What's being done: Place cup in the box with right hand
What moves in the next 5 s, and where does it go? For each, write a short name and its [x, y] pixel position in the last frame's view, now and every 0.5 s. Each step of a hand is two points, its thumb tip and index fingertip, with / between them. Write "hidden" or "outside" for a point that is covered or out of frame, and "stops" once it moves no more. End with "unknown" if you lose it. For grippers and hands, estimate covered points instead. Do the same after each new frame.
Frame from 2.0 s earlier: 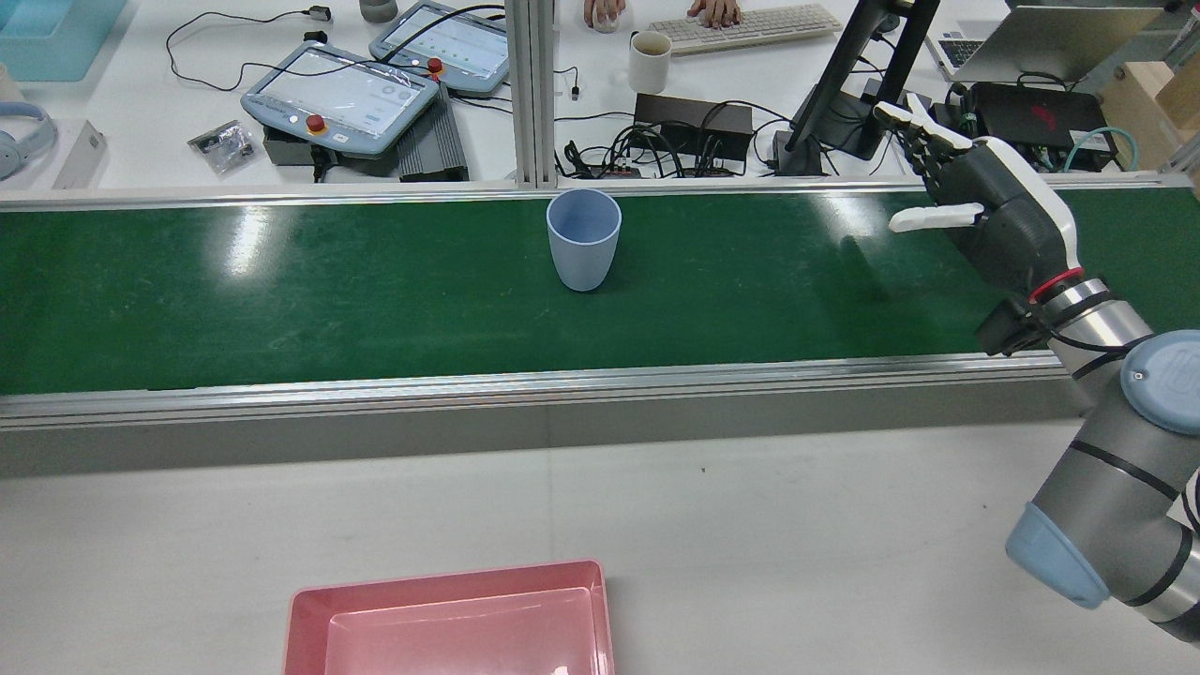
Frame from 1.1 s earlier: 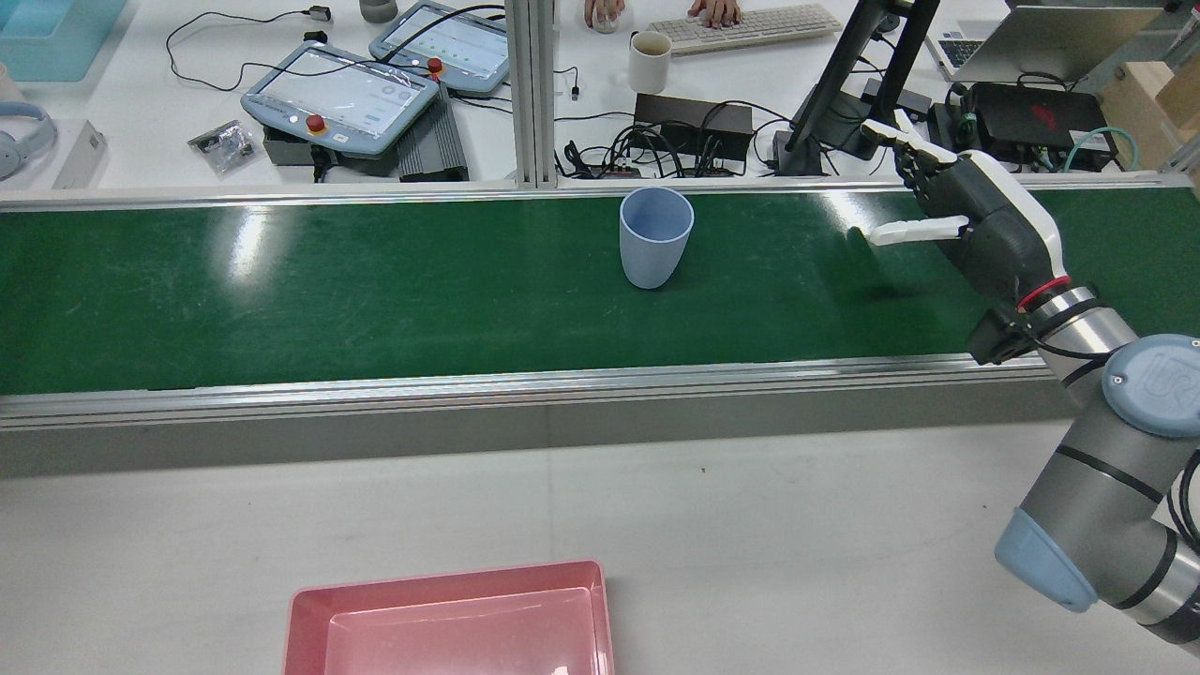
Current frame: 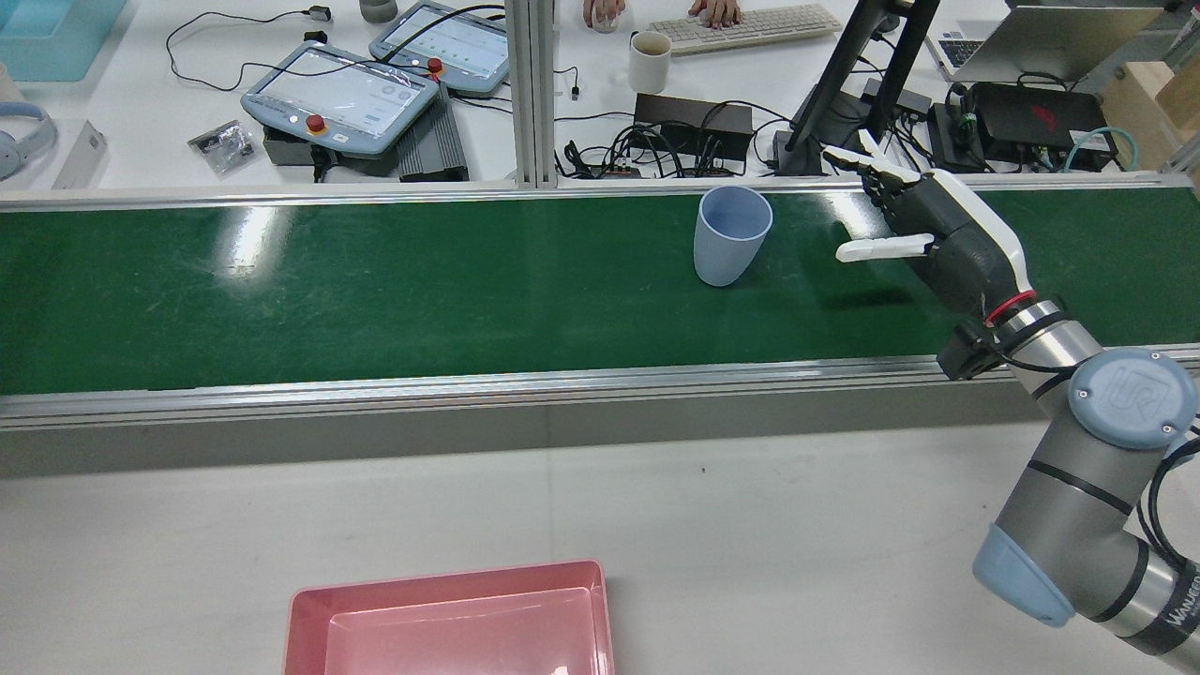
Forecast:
blue plastic cup: [729, 234] [764, 233] [798, 232] [826, 229] [835, 215] [797, 216] [682, 328] [595, 495] [569, 576] [558, 607] [546, 604]
five-fingered robot hand: [836, 255]/[823, 154] [825, 261]/[813, 161] [814, 266]/[803, 168] [799, 259]/[787, 180] [801, 244]/[784, 179] [754, 253]/[727, 185] [639, 383]/[596, 299] [562, 556]/[512, 470] [544, 632]/[494, 553] [532, 666]/[478, 584] [511, 666]/[467, 524]

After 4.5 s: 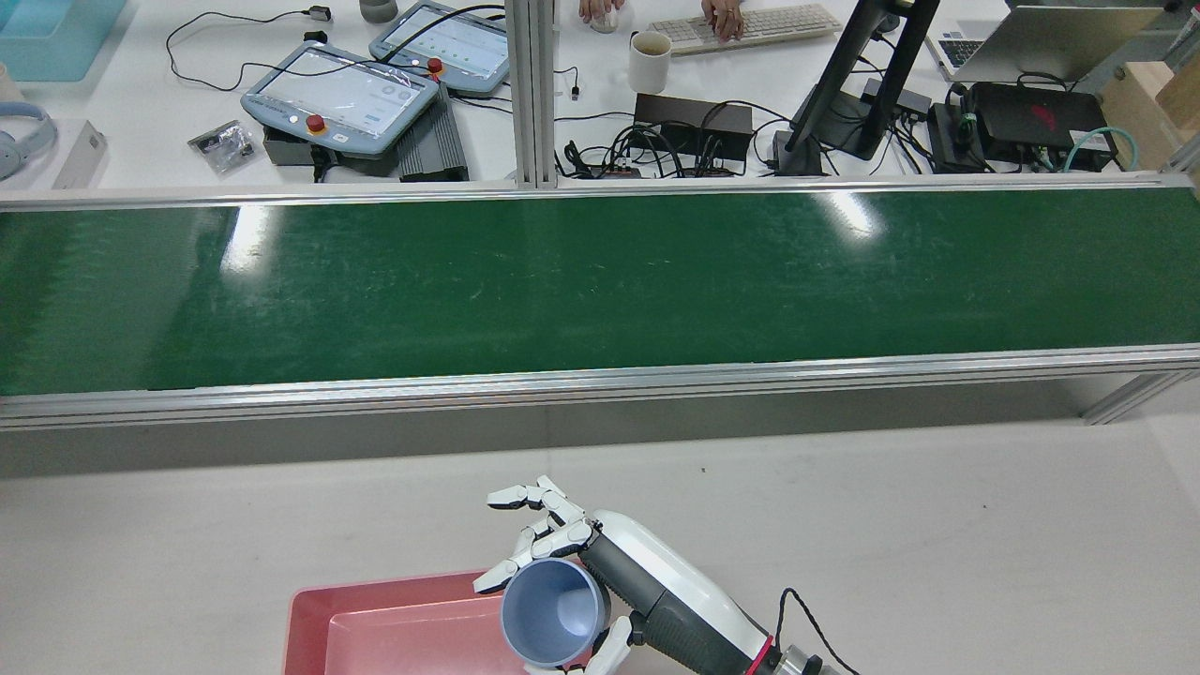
blue plastic cup: [557, 609] [545, 604] [541, 599] [540, 598] [404, 670] [389, 673] [384, 672] [381, 669] [383, 665] stops
five-fingered robot hand: [531, 669]/[476, 587] [510, 665]/[467, 521] [505, 659]/[465, 520] [506, 660]/[467, 521] [545, 673]/[477, 516] [602, 569]/[533, 398] [661, 456]/[591, 271] [749, 323]/[690, 152] [894, 189]/[864, 67] [1015, 133]/[1007, 24] [1093, 107]/[1096, 12]

